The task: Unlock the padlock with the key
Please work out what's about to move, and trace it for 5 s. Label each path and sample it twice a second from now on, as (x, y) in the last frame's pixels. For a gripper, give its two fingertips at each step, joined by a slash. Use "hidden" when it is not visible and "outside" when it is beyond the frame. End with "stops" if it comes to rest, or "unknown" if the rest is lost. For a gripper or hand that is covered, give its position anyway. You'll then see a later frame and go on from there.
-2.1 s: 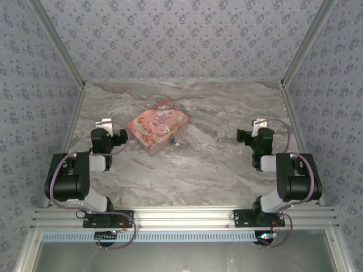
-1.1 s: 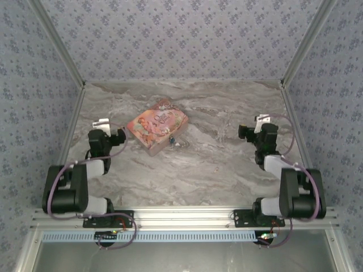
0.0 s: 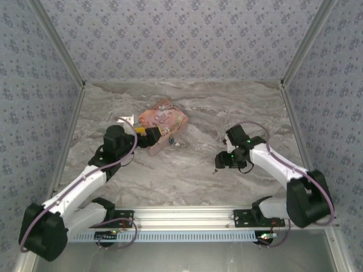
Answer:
small metal key: (216, 171) (216, 171) (216, 171) (215, 172) (214, 174) (213, 175) (212, 160) (211, 140) (207, 134) (206, 136) (203, 140)
robot's left gripper: (145, 129)/(159, 128) (153, 128)/(167, 128) (151, 129)/(167, 129) (150, 129)/(165, 129) (149, 129)/(165, 129) (149, 129)/(165, 129) (151, 128)/(166, 128) (177, 127)/(187, 139) (201, 131)/(206, 145) (205, 135)/(206, 137) (202, 141)/(202, 141)
robot's right gripper: (218, 165)/(231, 165) (214, 168)/(223, 167) (215, 168)/(221, 168) (215, 169)/(220, 168) (210, 172)/(214, 171) (212, 171)/(213, 171) (212, 161)/(213, 161) (215, 133)/(215, 133) (210, 131)/(210, 131) (208, 132)/(208, 132) (213, 133)/(221, 131)

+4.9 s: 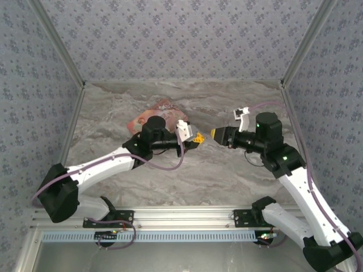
small metal key: (204, 139) (200, 141) (196, 143) (194, 144) (194, 144) (197, 143) (202, 137) (202, 126) (202, 115) (202, 108) (202, 108)
robot's left gripper: (204, 139)/(204, 139) (195, 144)/(195, 144) (192, 147)/(192, 147) (192, 147)/(192, 147) (192, 147)/(192, 147) (191, 144)/(191, 149) (173, 119)/(180, 132) (183, 102)/(187, 103) (198, 103)/(199, 103) stops
robot's right gripper: (211, 132)/(217, 132) (211, 153)/(219, 136) (197, 156)/(199, 145) (195, 151)/(196, 146) (194, 148)/(195, 144) (195, 146)/(195, 146) (205, 133)/(205, 133) (210, 116)/(210, 116) (207, 112)/(207, 112) (203, 110)/(203, 110) (203, 111)/(203, 111)

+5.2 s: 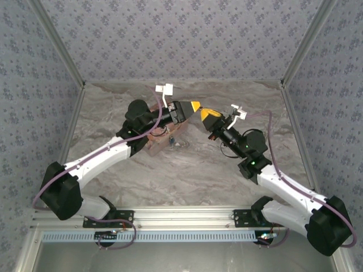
small metal key: (201, 108) (200, 109) (197, 117) (194, 123) (194, 123) (193, 124) (193, 124) (193, 124) (194, 125) (203, 129) (217, 133)
robot's left gripper: (197, 104)/(199, 104) (198, 104)/(199, 104) (195, 113)/(195, 113) (193, 119)/(193, 119) (193, 119)/(193, 119) (193, 119)/(193, 119) (193, 119)/(193, 119) (194, 120)/(194, 120) (193, 121)/(194, 121) (175, 106)/(185, 109) (165, 111)/(180, 111)
robot's right gripper: (203, 111)/(203, 111) (200, 110)/(201, 110) (200, 117)/(209, 113) (199, 121)/(204, 117) (193, 126)/(197, 123) (193, 127)/(195, 125) (193, 126)/(195, 125) (193, 126)/(193, 125) (193, 127)/(193, 127) (208, 133)/(208, 133) (219, 137)/(220, 137)

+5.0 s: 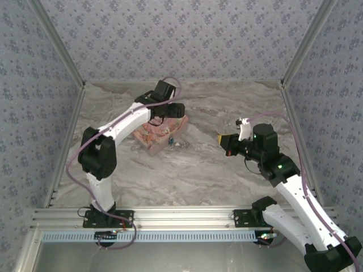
small metal key: (217, 133) (217, 134) (220, 134) (227, 134) (225, 136) (205, 139) (189, 139) stops
pink illustrated box: (158, 127) (159, 127) (162, 131) (169, 139) (173, 144) stops
small blue padlock: (172, 140) (172, 140) (170, 145) (166, 156) (164, 162) (164, 162) (164, 162) (164, 162) hidden hidden hidden
robot's left gripper: (165, 111)/(180, 111) (168, 107)/(181, 106) (178, 111)/(190, 112) (194, 138)/(201, 144) (180, 119)/(190, 129) (157, 140)/(169, 147) (151, 162)/(162, 162) (158, 160)/(167, 161) (160, 161)/(168, 162) (164, 163)/(170, 164) (165, 163)/(170, 164)
robot's right gripper: (219, 137)/(220, 137) (220, 138)/(220, 138) (224, 138)/(224, 138) (236, 138)/(236, 138) (227, 140)/(227, 140) (207, 142)/(207, 142) (190, 142)/(190, 142) stops

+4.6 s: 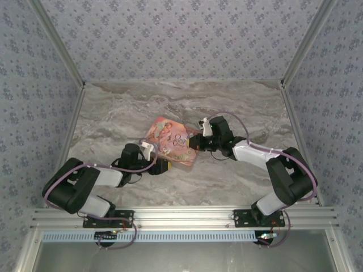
small metal key: (187, 139) (187, 139) (188, 139) (188, 138) (190, 135) (187, 149) (189, 149) (189, 151) (185, 158) (186, 153) (185, 152)
pink illustrated box: (173, 143) (175, 141) (176, 139) (178, 138) (180, 135) (183, 132) stops
robot's left gripper: (164, 163)/(170, 164) (165, 163)/(170, 164) (167, 157)/(172, 158) (169, 156)/(172, 156) (170, 153)/(173, 153) (172, 151)/(174, 150) (173, 151)/(175, 150) (174, 150)/(176, 149) (177, 148)/(179, 147) stops
robot's right gripper: (188, 144)/(188, 144) (188, 143)/(188, 143) (189, 142)/(189, 142) (189, 142)/(189, 142) (190, 137)/(191, 137) (189, 154)/(189, 154) (190, 153)/(190, 153) (191, 154)/(191, 154) (186, 161)/(186, 161) (187, 156)/(187, 156) (186, 155)/(187, 155)

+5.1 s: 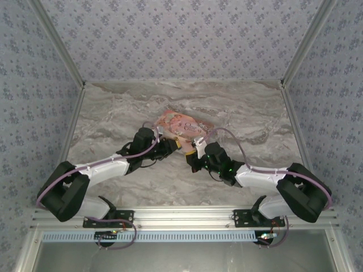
robot's right gripper: (186, 155)/(186, 155) (185, 153)/(185, 153) (185, 152)/(186, 152) (188, 156)/(188, 156) (187, 155)/(187, 155) (186, 153)/(186, 153) (185, 151)/(185, 151) (183, 150)/(184, 150) (182, 147)/(182, 146) (183, 148)/(184, 148) (185, 150)/(185, 150)

